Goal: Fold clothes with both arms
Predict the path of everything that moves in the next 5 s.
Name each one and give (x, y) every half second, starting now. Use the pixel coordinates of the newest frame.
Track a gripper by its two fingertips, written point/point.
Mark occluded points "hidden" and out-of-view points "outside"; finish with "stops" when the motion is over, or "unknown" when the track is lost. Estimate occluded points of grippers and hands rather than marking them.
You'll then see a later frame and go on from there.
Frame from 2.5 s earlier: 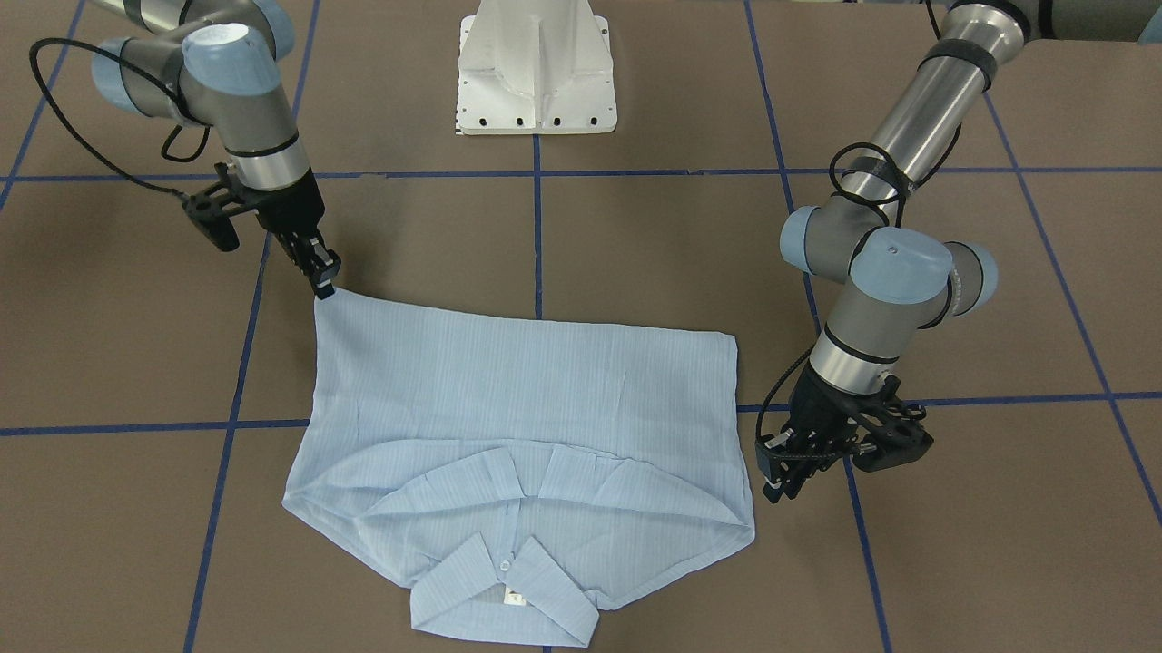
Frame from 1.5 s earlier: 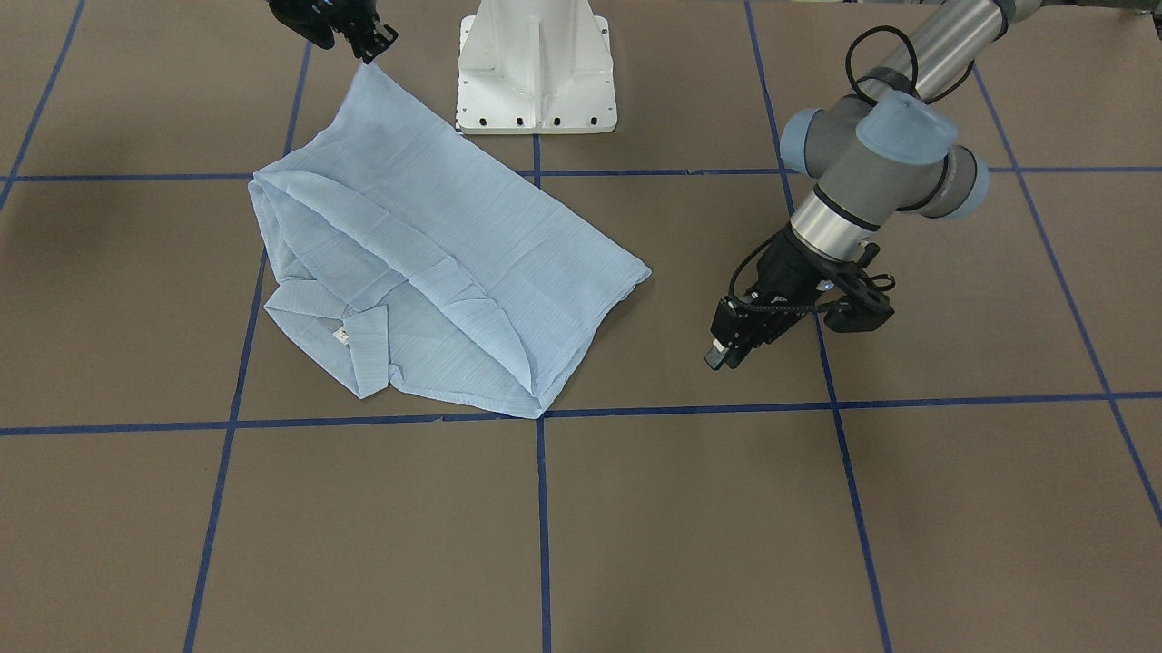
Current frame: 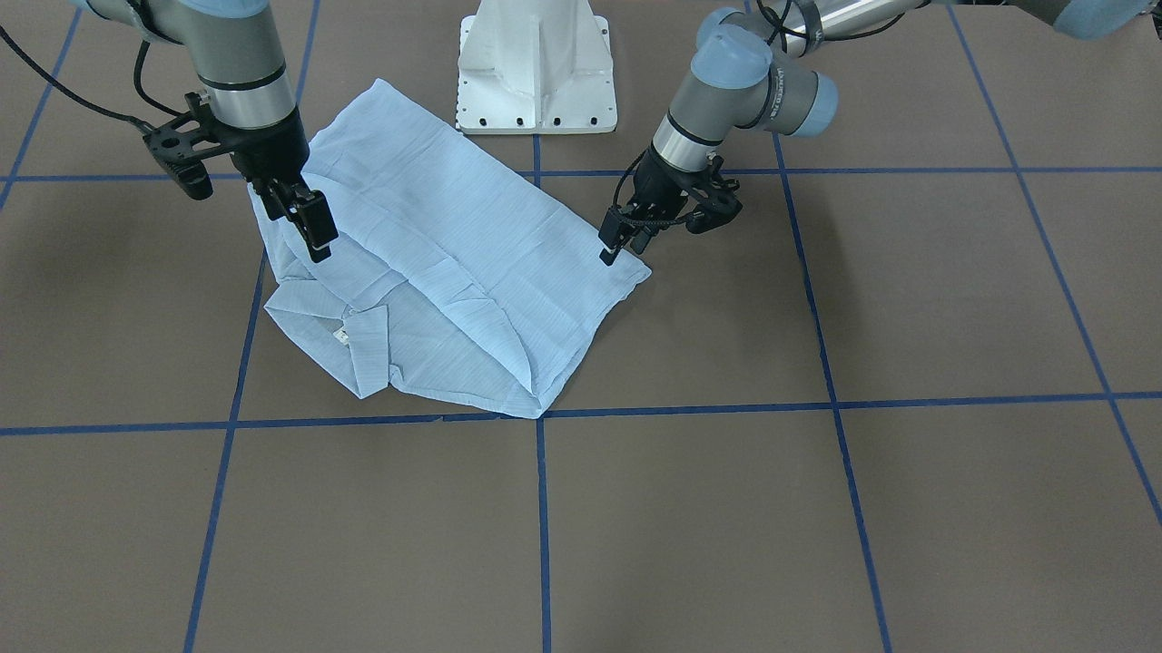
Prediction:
light blue collared shirt: (438, 263) (438, 263) (443, 265) (467, 284) (517, 335) (550, 368) stops
robot's left gripper: (633, 254)/(605, 264) (633, 255)/(608, 264) (628, 261)/(619, 264) (656, 308)/(656, 308) (703, 438)/(703, 438) (707, 509)/(704, 510) (780, 487)/(750, 494) (840, 434)/(809, 436) (858, 418)/(828, 420) (865, 411)/(834, 413) (864, 410)/(834, 412)
robot's right gripper: (323, 258)/(282, 220) (319, 280)/(280, 241) (317, 299)/(280, 260) (314, 301)/(277, 263) (327, 299)/(289, 262) (385, 299)/(343, 267) (461, 275)/(406, 258) (510, 229)/(447, 236) (517, 220)/(463, 238) (525, 221)/(477, 242) (518, 229)/(471, 250)

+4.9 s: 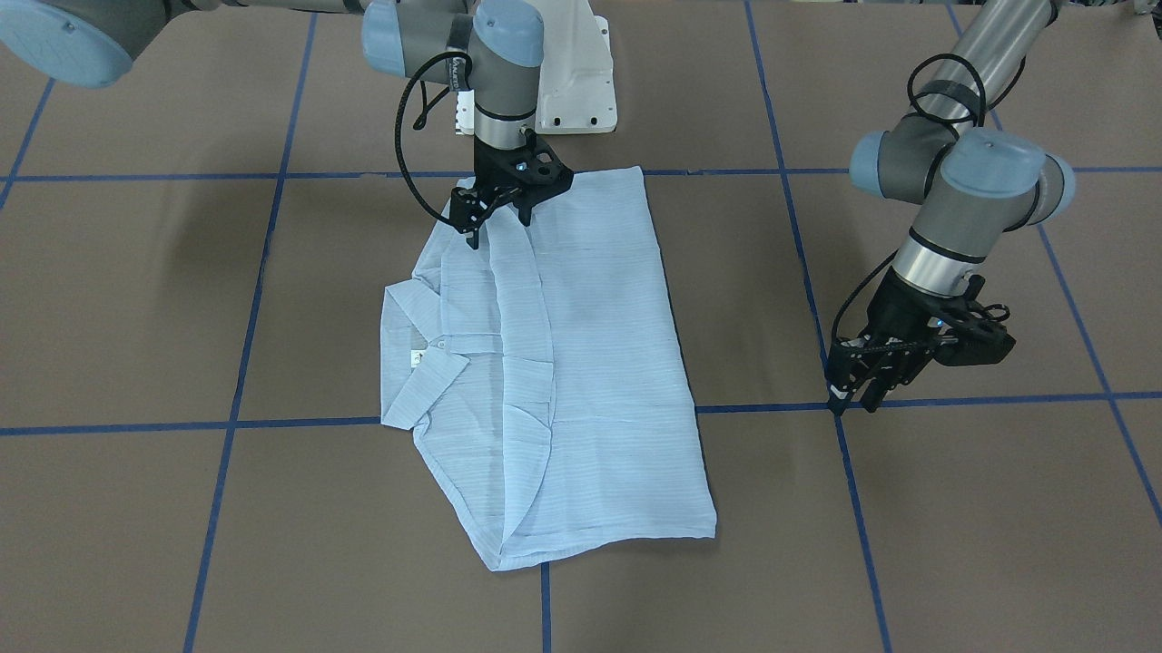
robot's left gripper: (865, 410)/(834, 413) (863, 407)/(832, 409) (863, 391)/(832, 392) (859, 384)/(827, 385) (855, 382)/(823, 382) stops
robot's right gripper: (522, 227)/(475, 248) (469, 233)/(419, 254) (400, 222)/(346, 242) (424, 209)/(365, 223) (473, 196)/(417, 185) (482, 201)/(448, 177) (478, 214)/(452, 191) stops

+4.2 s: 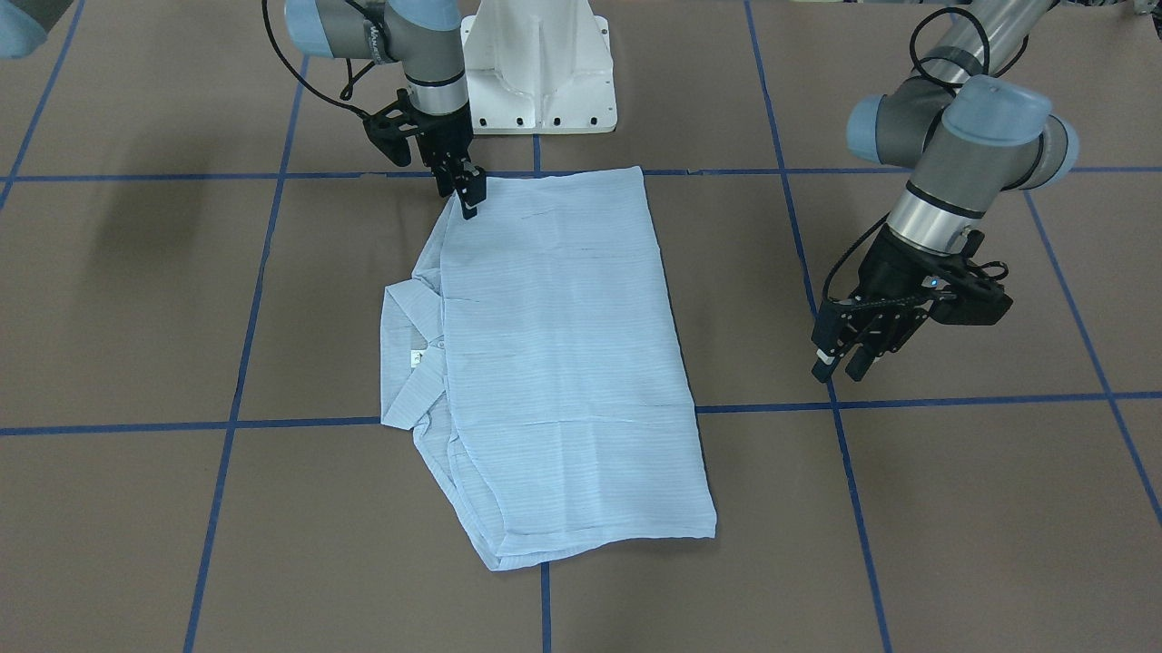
robot's left gripper: (850, 379)/(819, 380) (851, 378)/(819, 379) (850, 378)/(818, 379) (849, 378)/(818, 379) (814, 353)/(786, 356) (703, 244)/(682, 247) (662, 196)/(642, 201) (649, 176)/(629, 182) stops
robot's right gripper: (470, 219)/(447, 199) (470, 218)/(449, 199) (467, 212)/(455, 201) (463, 204)/(462, 204) (463, 197)/(462, 196) (467, 185)/(466, 184) stops

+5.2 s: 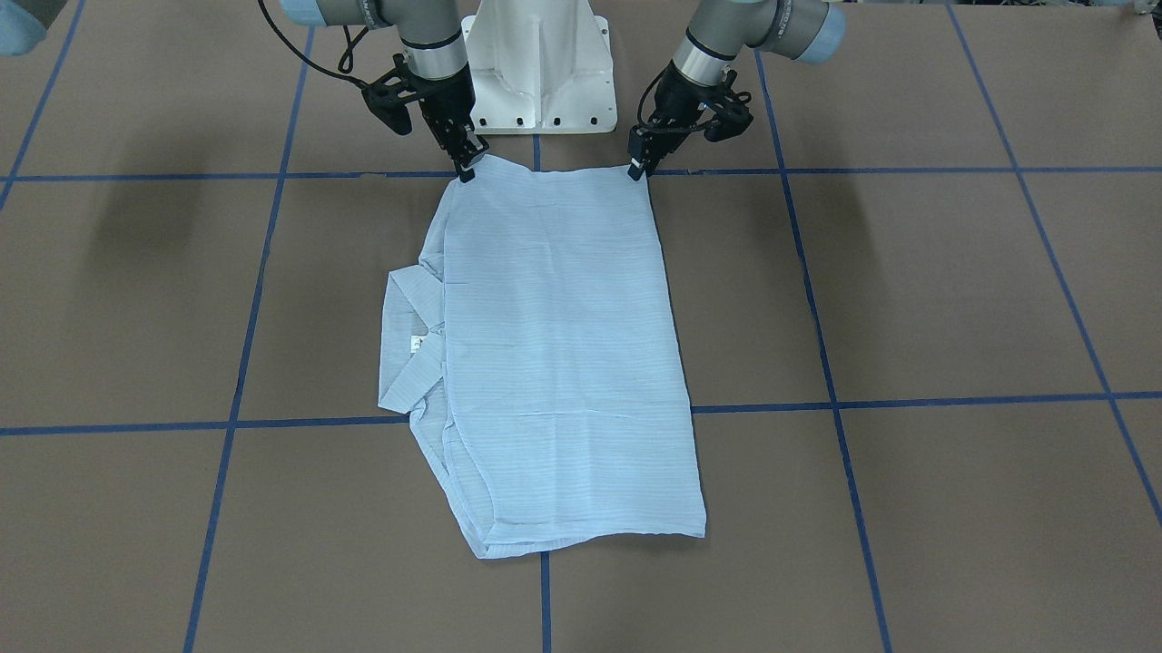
light blue collared shirt: (548, 361) (548, 361) (548, 355) (541, 309) (545, 337) (548, 365) (550, 377) (552, 386) stops
robot's left gripper: (642, 177)/(631, 181) (640, 177)/(631, 179) (629, 166)/(628, 166) (614, 90)/(614, 90) (644, 144)/(644, 144) (677, 257)/(676, 257) (690, 344)/(689, 344) (714, 434)/(713, 435) (780, 474)/(742, 491) (820, 465)/(768, 476) (1007, 423)/(939, 411)
robot's right gripper: (467, 182)/(466, 182) (467, 182)/(466, 182) (467, 178)/(467, 178) (451, 140)/(450, 140) (437, 179)/(436, 178) (443, 286)/(442, 285) (463, 372)/(462, 371) (467, 447)/(465, 445) (459, 533)/(417, 499) (341, 535)/(278, 497) (59, 484)/outside

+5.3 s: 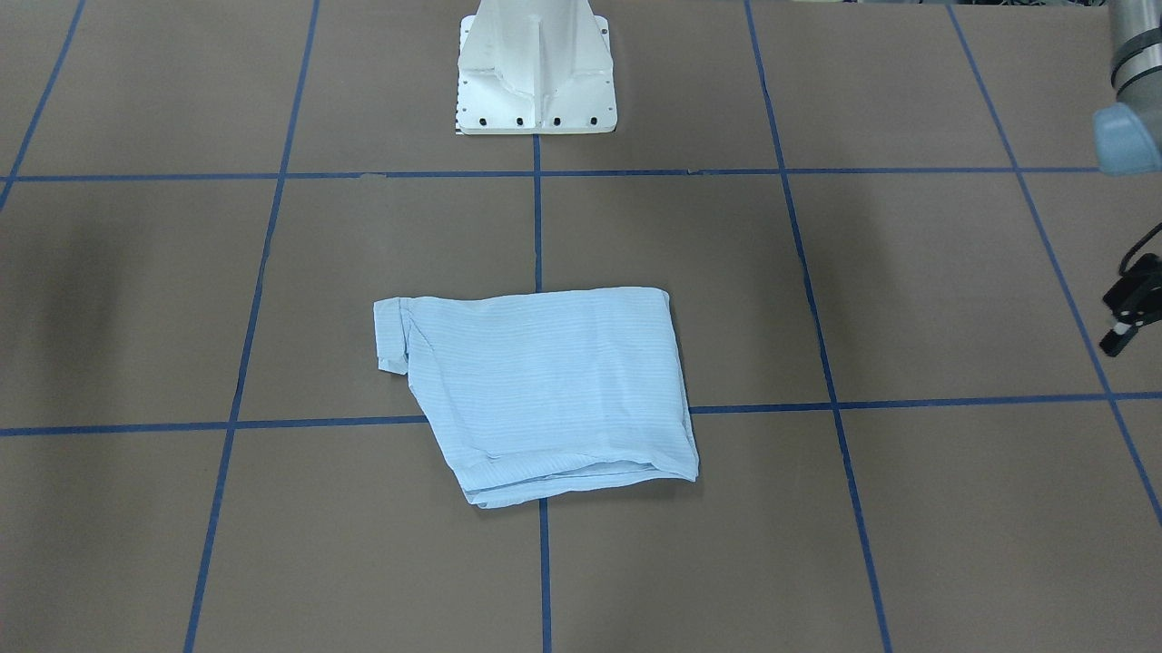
robot's left gripper: outside/(1096, 358) outside outside outside outside outside outside outside stops

